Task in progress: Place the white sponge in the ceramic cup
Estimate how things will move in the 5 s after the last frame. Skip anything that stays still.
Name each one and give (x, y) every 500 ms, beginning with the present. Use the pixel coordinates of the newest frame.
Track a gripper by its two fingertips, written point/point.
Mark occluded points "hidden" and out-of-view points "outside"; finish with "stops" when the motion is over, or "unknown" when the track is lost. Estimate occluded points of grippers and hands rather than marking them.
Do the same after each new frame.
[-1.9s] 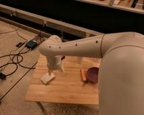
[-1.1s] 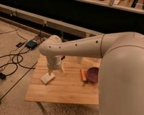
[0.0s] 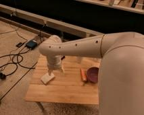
robot's right gripper: (50, 76)/(64, 74) (51, 76)/(65, 75) (44, 78)/(57, 76) (40, 81)/(52, 75) (48, 79)/(55, 69) (51, 79)/(54, 67) (52, 80)/(52, 69) (50, 84)/(49, 72) (50, 84)/(47, 74) (49, 84)/(44, 74) (49, 84)/(44, 75)

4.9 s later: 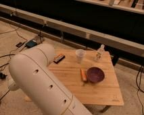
white sponge: hidden hidden (49, 76) (49, 76) hidden hidden hidden hidden hidden hidden (66, 47)
robot's right gripper: (49, 84)/(44, 75) (49, 84)/(44, 76) (50, 84)/(46, 77) (48, 78)/(47, 77) (48, 73)/(47, 73) (45, 69)/(46, 69) (46, 59)/(46, 59) (49, 52)/(50, 52) (55, 49)/(55, 49) (61, 48)/(61, 48) (64, 48)/(65, 47)

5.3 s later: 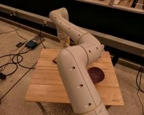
white sponge: (68, 47) (68, 47) (68, 47) (71, 48) (73, 48) stops
robot's right gripper: (67, 48)/(67, 47) (66, 48)/(67, 47) (67, 48)/(67, 48) (71, 49)/(72, 49) stops

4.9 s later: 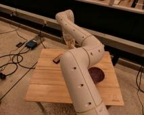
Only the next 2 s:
white sponge: (73, 48) (73, 48) (74, 48) (76, 48) (78, 48)
robot's right gripper: (71, 49)/(72, 49) (71, 49)/(72, 49) (72, 49)/(73, 49) (75, 49)/(75, 48) (76, 47)/(77, 47)

